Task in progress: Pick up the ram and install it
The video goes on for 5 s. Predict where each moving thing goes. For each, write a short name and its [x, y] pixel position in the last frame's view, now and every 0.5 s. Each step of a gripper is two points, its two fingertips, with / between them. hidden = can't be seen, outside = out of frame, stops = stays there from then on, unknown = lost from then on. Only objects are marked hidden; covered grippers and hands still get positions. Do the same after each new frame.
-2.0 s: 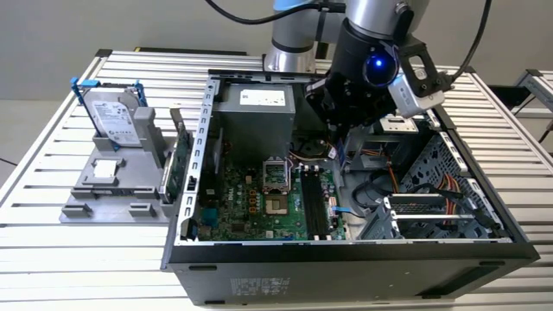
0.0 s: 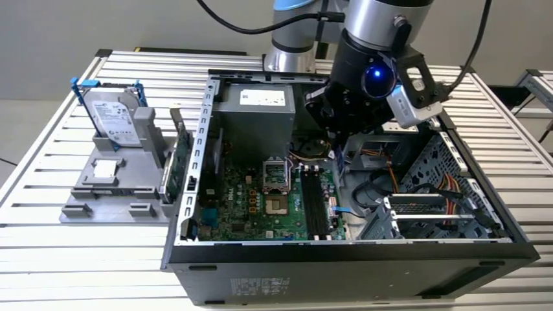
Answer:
RAM stick: [340, 162] [340, 166] [340, 169] [339, 172] [338, 176] [338, 177] [338, 178] [337, 180] [336, 182] [335, 184] [334, 187]
gripper: [337, 147]/[337, 147] [336, 150]/[336, 150] [336, 153]/[336, 153] [336, 157]/[336, 157] [335, 160]/[335, 160] [335, 162]/[335, 162] [335, 163]/[335, 163] [334, 164]/[334, 164] [333, 167]/[333, 167] [332, 170]/[332, 170] [332, 172]/[332, 172]

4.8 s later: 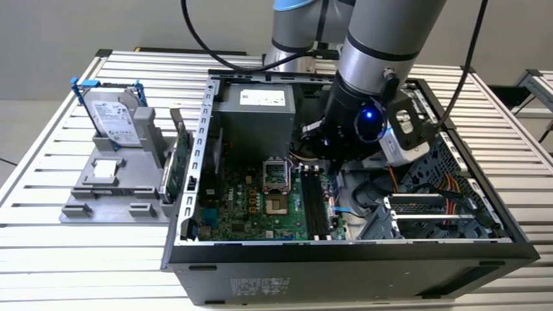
RAM stick: [334, 186] [333, 188] [332, 190] [332, 192] [331, 194] [331, 196] [331, 197] [331, 199] stops
gripper: [332, 171]/[332, 171] [331, 174]/[331, 174] [331, 175]/[331, 175] [330, 177]/[330, 177] [331, 179]/[331, 179] [330, 182]/[330, 182] [330, 183]/[330, 183] [330, 185]/[330, 185] [330, 186]/[330, 186] stops

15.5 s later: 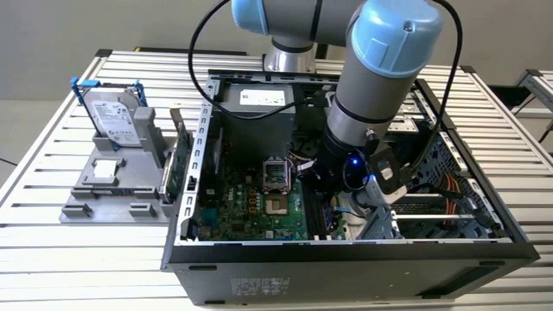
gripper: [324, 200]/[324, 200] [324, 201]/[324, 201] [324, 201]/[324, 201] [349, 197]/[302, 197] [349, 197]/[302, 197] [350, 194]/[302, 194] [352, 190]/[303, 189] [353, 187]/[304, 186] [354, 184]/[305, 183] [329, 188]/[327, 188] [328, 188]/[328, 188]

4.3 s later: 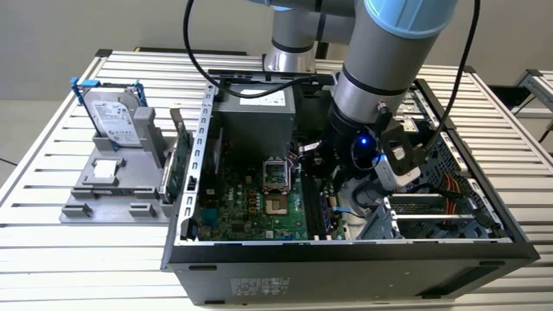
gripper: [354, 184]/[305, 183] [328, 188]/[328, 188] stops

